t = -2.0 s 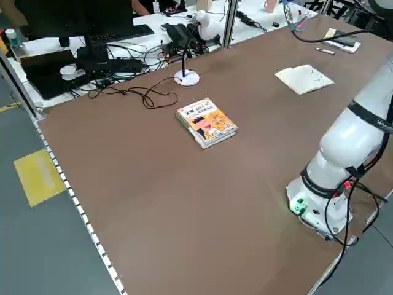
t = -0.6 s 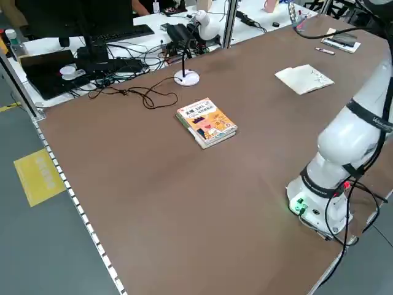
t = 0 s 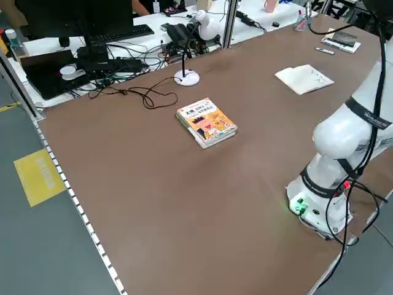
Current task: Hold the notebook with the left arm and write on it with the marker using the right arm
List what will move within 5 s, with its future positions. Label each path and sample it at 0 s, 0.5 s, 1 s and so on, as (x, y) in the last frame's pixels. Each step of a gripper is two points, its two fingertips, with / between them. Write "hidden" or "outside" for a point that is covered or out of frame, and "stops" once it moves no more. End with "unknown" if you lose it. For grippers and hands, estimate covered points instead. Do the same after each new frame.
left gripper: outside outside outside (303, 38)/(305, 37) (298, 47)/(301, 45) (294, 55)/(296, 54) (290, 63)/(292, 61) (288, 68)/(290, 67) (286, 71)/(288, 70) (284, 73)/(285, 72) (281, 75)/(283, 73)

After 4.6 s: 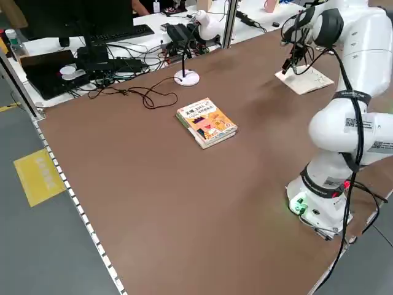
left gripper: (283, 74)/(285, 72) (280, 75)/(282, 73) (278, 77)/(280, 75) (277, 78)/(278, 76) (276, 80)/(277, 77) stops

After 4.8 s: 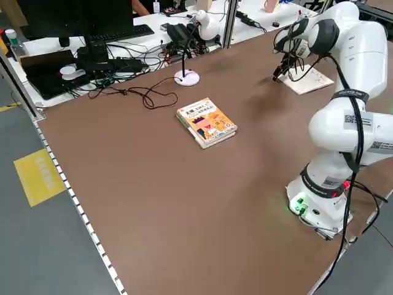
right gripper: outside outside outside (330, 40)/(336, 34) (328, 44)/(335, 38) (326, 48)/(333, 42) (325, 51)/(332, 45) (324, 53)/(331, 47) (324, 53)/(330, 48) stops

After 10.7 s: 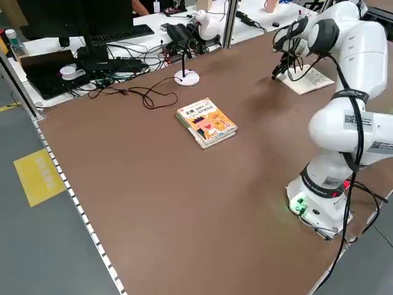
white marker pen: hidden hidden (324, 65) (324, 66) (324, 68) (324, 69) (323, 70) (323, 71) stops
right gripper: (327, 55)/(329, 52) (327, 59)/(327, 56) (326, 63)/(325, 60) (326, 66)/(324, 63) (326, 67)/(324, 65) (326, 68)/(324, 66) (326, 69)/(324, 66) stops

